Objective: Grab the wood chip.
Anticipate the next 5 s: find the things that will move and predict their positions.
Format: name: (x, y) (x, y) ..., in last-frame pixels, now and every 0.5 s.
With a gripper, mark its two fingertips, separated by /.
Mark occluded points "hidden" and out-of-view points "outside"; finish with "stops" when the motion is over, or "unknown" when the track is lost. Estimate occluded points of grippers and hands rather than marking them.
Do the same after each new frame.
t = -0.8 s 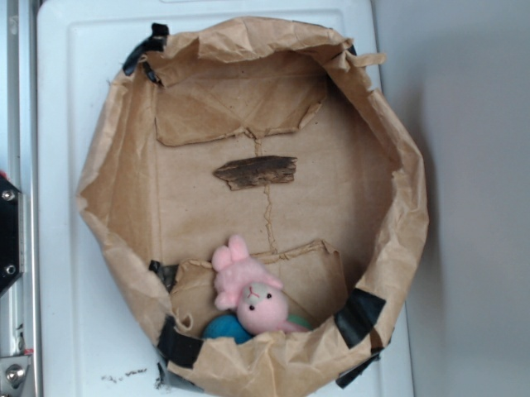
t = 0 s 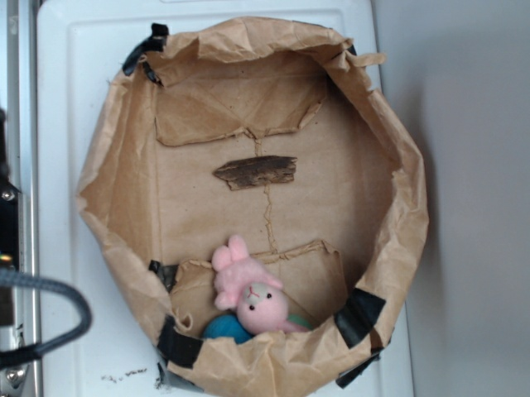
green yarn ball: (293, 332) (293, 332) (293, 332) (293, 332) (293, 332) (294, 332) (297, 333) (299, 327) (300, 320) stops
black robot gripper: outside outside (124, 318)/(124, 219) (156, 300)/(156, 204) (209, 269)/(209, 178) (254, 247)/(254, 160) (269, 257)/(269, 173) (267, 252)/(267, 167) (249, 240)/(249, 151) (251, 226)/(251, 138) (267, 211)/(267, 127)

